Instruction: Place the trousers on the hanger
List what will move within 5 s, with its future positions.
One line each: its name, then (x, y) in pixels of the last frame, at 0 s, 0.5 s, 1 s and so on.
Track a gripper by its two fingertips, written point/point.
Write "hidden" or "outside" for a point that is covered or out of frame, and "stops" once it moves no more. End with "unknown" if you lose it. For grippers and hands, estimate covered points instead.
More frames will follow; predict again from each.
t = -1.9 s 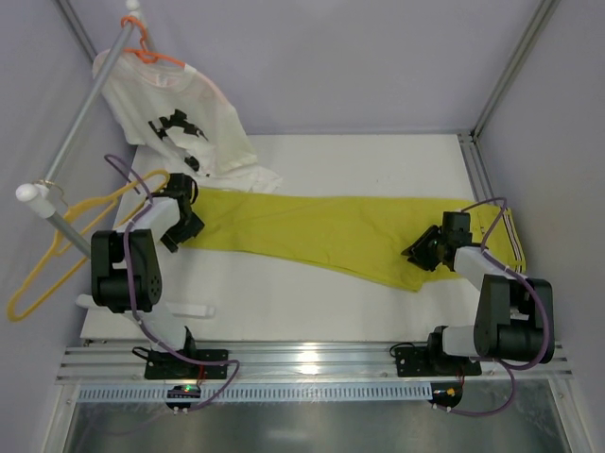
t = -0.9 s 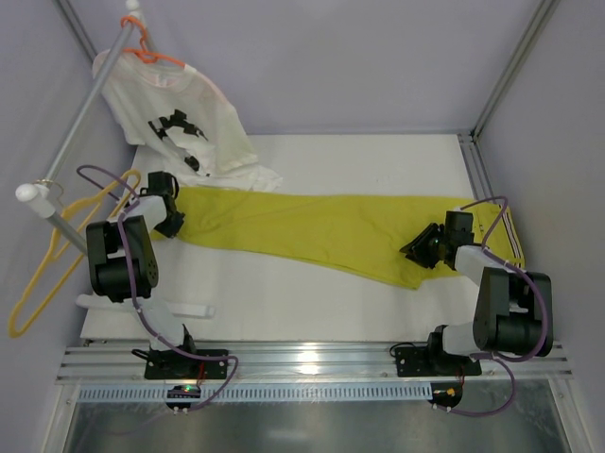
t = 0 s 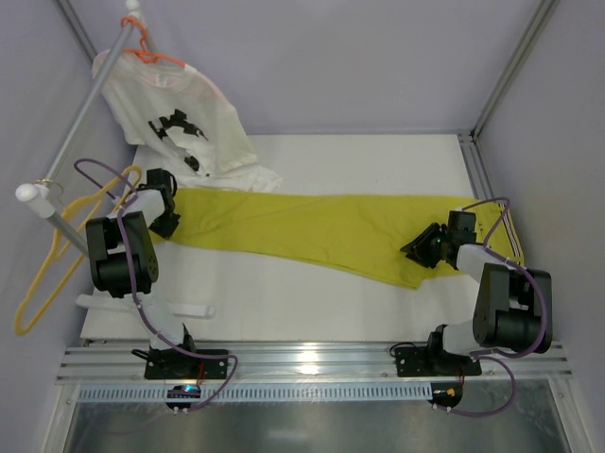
yellow-green trousers: (356, 233) (356, 233) (355, 233) (355, 233) (354, 233) (354, 233) (354, 233) (361, 234) (373, 235) (387, 235) (388, 236)
yellow hanger: (74, 238) (74, 238) (73, 239) (71, 240) (71, 240) (74, 237) (72, 239) (80, 234) (83, 233) (91, 228) (95, 225)
robot's left gripper: (167, 238)/(168, 237) (166, 239)/(166, 239) (164, 240)/(164, 240) (152, 244)/(155, 239) (148, 249)/(158, 236) (150, 244)/(160, 229) (159, 240)/(164, 231) (165, 235)/(165, 235) (192, 227)/(192, 227) (253, 205)/(253, 205) (294, 259)/(309, 265)
robot's right gripper: (403, 250)/(408, 255) (404, 250)/(408, 255) (404, 250)/(408, 255) (404, 250)/(408, 255) (404, 249)/(408, 254) (404, 249)/(408, 254) (404, 249)/(408, 254) (407, 252)/(412, 258) (400, 253)/(406, 259) (393, 258)/(400, 264) (396, 248)/(408, 257)

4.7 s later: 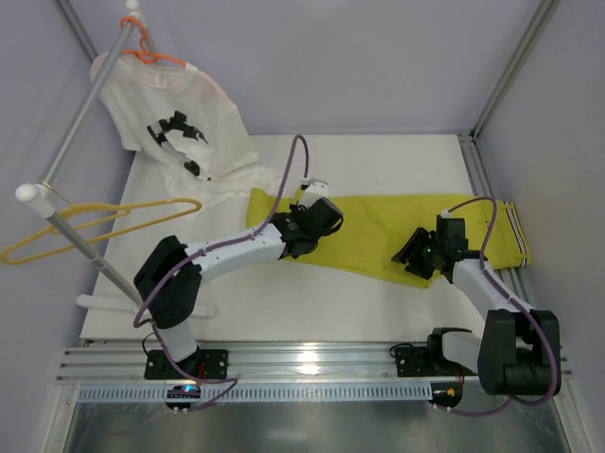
yellow-green trousers: (393, 235) (384, 237) (375, 238) (369, 241) stops
yellow hanger: (96, 225) (95, 226) (93, 228) (91, 228) (89, 228) (86, 229) stops
robot's left gripper: (299, 228)/(300, 229) (285, 252)/(304, 258) (252, 232)/(273, 231) (266, 242)/(286, 243) (283, 252)/(298, 254) (285, 259)/(299, 263) (288, 260)/(295, 262) (289, 259)/(289, 259) (304, 244)/(304, 244) (306, 252)/(306, 252) (300, 254)/(306, 254)
robot's right gripper: (393, 259)/(405, 267) (396, 243)/(409, 251) (367, 247)/(381, 252) (344, 256)/(359, 261) (369, 248)/(384, 253) (370, 253)/(385, 258) (369, 253)/(384, 258) (365, 253)/(380, 258) (332, 235)/(348, 246) (305, 235)/(319, 248) (306, 242)/(306, 242)

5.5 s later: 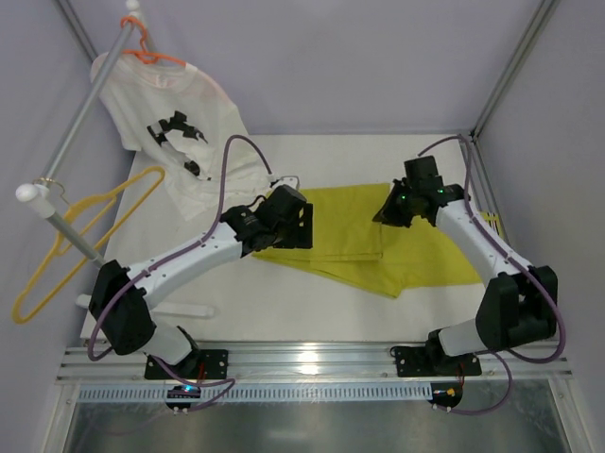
yellow-green trousers: (378, 240) (390, 243) (392, 244) (387, 244) (356, 244) (344, 245) (345, 243) (351, 241) stops
robot's left gripper: (283, 239)/(310, 240) (265, 237)/(293, 235) (276, 249)/(301, 248) (287, 249)/(287, 249) (245, 252)/(245, 252) (237, 255)/(237, 255) (220, 249)/(242, 243) (221, 244)/(243, 237) (225, 244)/(248, 238) (238, 246)/(260, 240) (251, 261)/(273, 259)
robot's right gripper: (374, 220)/(374, 220) (441, 238)/(441, 238) (456, 242)/(456, 242) (442, 250)/(447, 253) (411, 243)/(424, 253) (398, 254)/(401, 256) (396, 226)/(396, 226) (422, 211)/(422, 211) (444, 223)/(444, 224) (445, 229)/(453, 233) (417, 249)/(425, 254)

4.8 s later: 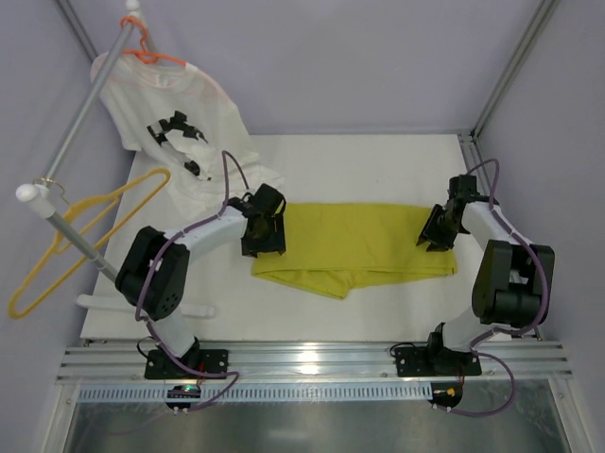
robot's left gripper: (258, 255)/(280, 253) (252, 191)/(278, 187) (176, 169)/(195, 151) (154, 167)/(166, 142) (153, 175)/(165, 149) (140, 185)/(153, 156) (132, 185)/(143, 158) (153, 210)/(174, 194) (189, 195)/(211, 185) (195, 152)/(195, 152) (160, 155)/(160, 155)
robot's right gripper: (418, 244)/(426, 249) (392, 219)/(404, 223) (357, 214)/(370, 215) (360, 217)/(374, 218) (360, 218)/(374, 220) (358, 221)/(373, 223) (358, 223)/(373, 224) (356, 225)/(371, 226) (348, 230)/(362, 231) (346, 233)/(356, 233) (345, 231)/(355, 231)

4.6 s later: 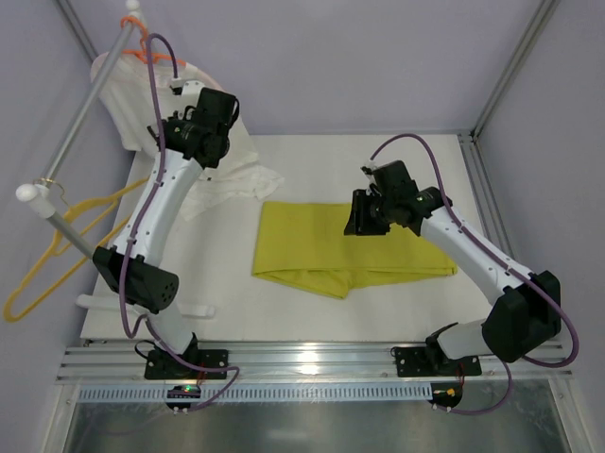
yellow hanger: (80, 235) (79, 238) (84, 235) (94, 228) (94, 229) (91, 231) (89, 232) (88, 231) (87, 230) (86, 231) (81, 221)
robot's left gripper: (181, 150)/(181, 150) (160, 164)/(160, 164) (163, 179)/(163, 179) (173, 177)/(174, 177) (147, 178)/(156, 171) (124, 191)/(140, 165) (154, 184)/(168, 157) (144, 189)/(157, 161) (143, 214)/(157, 185) (153, 209)/(161, 177) (144, 193)/(148, 173)

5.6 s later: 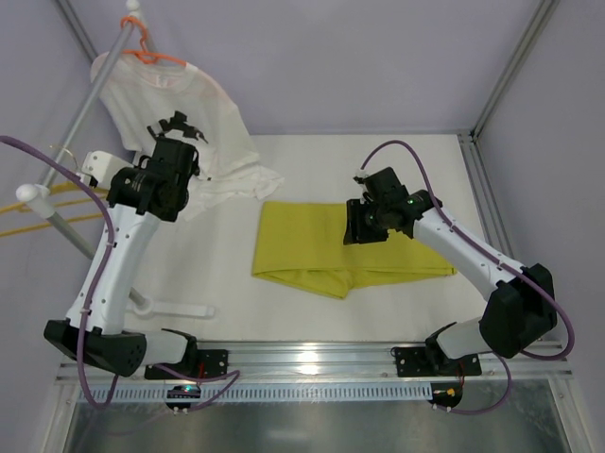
yellow hanger: (73, 204) (76, 170) (125, 174) (165, 207) (173, 225) (176, 226) (179, 221) (182, 223) (207, 228) (277, 222) (337, 213)
robot's left gripper: (141, 193)/(141, 192) (154, 192)/(155, 191) (169, 191)/(169, 191) (185, 217)/(185, 217) (190, 242)/(190, 242) (195, 242)/(195, 242) (198, 234)/(198, 234) (199, 233)/(199, 233) (192, 223)/(211, 204) (220, 204)/(241, 185) (258, 186)/(279, 172)
robot's right gripper: (345, 242)/(358, 241) (345, 242)/(358, 241) (345, 242)/(358, 241) (345, 241)/(358, 241) (314, 245)/(328, 243) (240, 260)/(254, 249) (210, 261)/(223, 248) (209, 249)/(210, 249) (235, 243)/(235, 243) (318, 226)/(318, 226) (373, 204)/(373, 204)

